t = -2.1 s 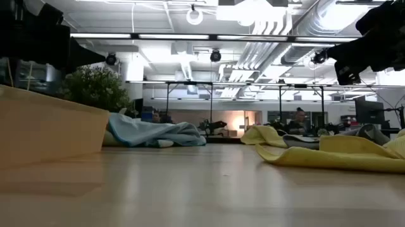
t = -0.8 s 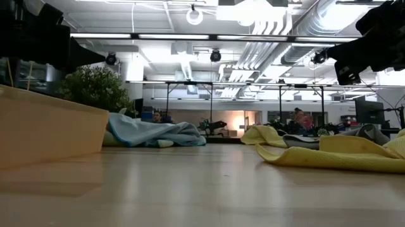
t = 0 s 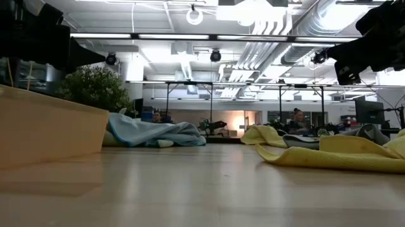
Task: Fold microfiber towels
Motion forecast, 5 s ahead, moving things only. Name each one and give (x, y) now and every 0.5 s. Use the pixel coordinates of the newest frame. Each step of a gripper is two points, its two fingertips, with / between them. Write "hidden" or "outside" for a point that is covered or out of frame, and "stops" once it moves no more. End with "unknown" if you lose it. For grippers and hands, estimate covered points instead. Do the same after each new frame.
robot's left gripper: (106, 59)/(106, 59) (106, 59)/(106, 59) (106, 59)/(106, 59) (106, 59)/(106, 59) (108, 48)/(108, 48) (115, 1)/outside (194, 63)/(198, 49) (266, 117)/(277, 106) (257, 140)/(267, 135) (254, 146)/(261, 143) (256, 153)/(261, 151)

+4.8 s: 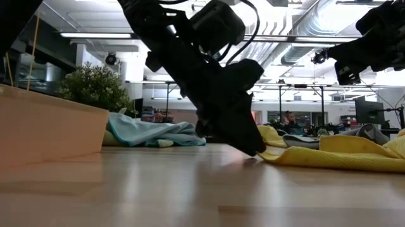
yellow microfiber towel: (326, 158) (323, 145) (315, 131) (305, 119) (304, 116) (304, 116) (304, 115) (302, 113) (235, 85) (227, 66) (225, 69)
yellow microfiber towel: (377, 147) (381, 148) (376, 149) (366, 147) (366, 146) (366, 146) (366, 146) (363, 146) (335, 139) (342, 153) (342, 153)
robot's left gripper: (257, 153)/(264, 150) (252, 132)/(252, 132) (243, 68)/(243, 68) (256, 44)/(256, 44) (258, 42)/(258, 42) (258, 41)/(258, 41) (259, 40)/(259, 40) (256, 39)/(256, 39) (196, 19)/(196, 19) outside outside
robot's right gripper: (327, 54)/(327, 54) (327, 54)/(327, 54) (327, 54)/(327, 54) outside (299, 32)/(298, 32) (291, 82)/(292, 97) (283, 96)/(285, 110) (280, 99)/(280, 100) (253, 30)/(253, 30) outside outside

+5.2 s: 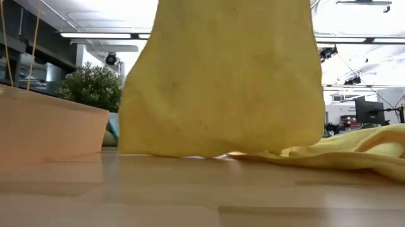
yellow microfiber towel: (225, 71) (228, 63) (226, 64) (221, 60) (223, 58) (218, 72) (218, 85) (228, 118) (229, 133) (230, 138) (229, 141)
robot's left gripper: outside outside outside outside outside (126, 16)/(126, 16) (98, 41)/(98, 41) (149, 83)/(149, 83) (155, 112)/(155, 112) (152, 119)/(152, 119) (150, 119)/(153, 119)
robot's right gripper: outside outside outside outside outside (303, 19)/(303, 19) (351, 9)/(351, 9) (282, 83)/(282, 83) (279, 106)/(279, 106) (279, 110)/(279, 110) (280, 109)/(280, 109)

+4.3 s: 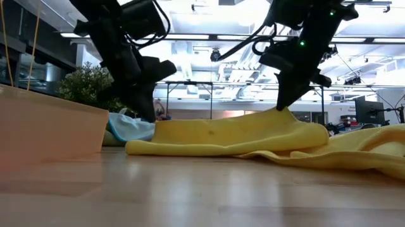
yellow microfiber towel: (231, 137) (230, 140) (229, 143) (228, 144) (227, 144) (227, 144) (224, 144) (220, 144) (218, 147) stops
yellow microfiber towel: (342, 153) (342, 153) (342, 153) (342, 153) (342, 153) (342, 153) (342, 153) (342, 153) (351, 147) (356, 143) (356, 143)
robot's left gripper: (154, 121)/(154, 121) (152, 119)/(152, 119) (149, 117)/(155, 116) (163, 83)/(168, 76) (150, 128)/(144, 128) (144, 149)/(138, 152) (134, 152)/(134, 152) (129, 153)/(128, 153) stops
robot's right gripper: (280, 110)/(280, 110) (280, 110)/(280, 110) (275, 108)/(278, 109) (272, 80)/(282, 87) (285, 56)/(291, 68) (284, 53)/(289, 66) (315, 73)/(307, 90) (347, 132)/(345, 132) (369, 147)/(369, 147) (353, 125)/(353, 125) (293, 56)/(293, 57)

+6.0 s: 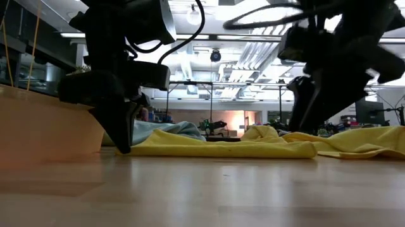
yellow microfiber towel: (218, 148) (218, 148) (218, 148) (223, 147) (227, 140) (231, 133) (236, 136) (239, 141) (237, 146) stops
robot's left gripper: (128, 154)/(128, 154) (128, 154)/(128, 154) (131, 153)/(128, 155) (137, 152)/(132, 154) (120, 136)/(119, 136) (146, 103)/(146, 103) (152, 128)/(152, 128) (159, 129)/(159, 129) (161, 128)/(162, 128) (165, 98)/(168, 95) (171, 108)/(162, 109)
robot's right gripper: (303, 132)/(291, 132) (314, 162)/(304, 158) (310, 160)/(310, 160) (312, 145)/(312, 145) (340, 137)/(340, 137) (307, 98)/(307, 98) (309, 117)/(309, 117) (307, 117)/(307, 117) (303, 117)/(305, 118) (294, 96)/(301, 104) (311, 84)/(308, 96)

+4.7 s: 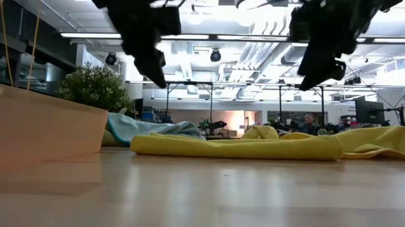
yellow microfiber towel: (237, 148) (237, 148) (237, 148) (238, 148) (239, 148) (236, 149) (230, 150) (222, 150) stops
robot's left gripper: (164, 86)/(160, 80) (162, 135)/(152, 138) (155, 151)/(145, 155) (155, 153)/(145, 157) (154, 153)/(145, 157) (147, 157)/(137, 158) (133, 159)/(121, 160) (128, 158)/(115, 160) (130, 158)/(117, 160) (133, 158)/(120, 159) (134, 157)/(121, 159)
robot's right gripper: (301, 75)/(303, 89) (311, 94)/(307, 104) (319, 133)/(307, 135) (338, 162)/(321, 158) (344, 161)/(327, 157) (353, 161)/(333, 159) (342, 141)/(324, 141) (367, 125)/(360, 133) (317, 126)/(334, 145) (298, 141)/(317, 160) (295, 144)/(311, 159)

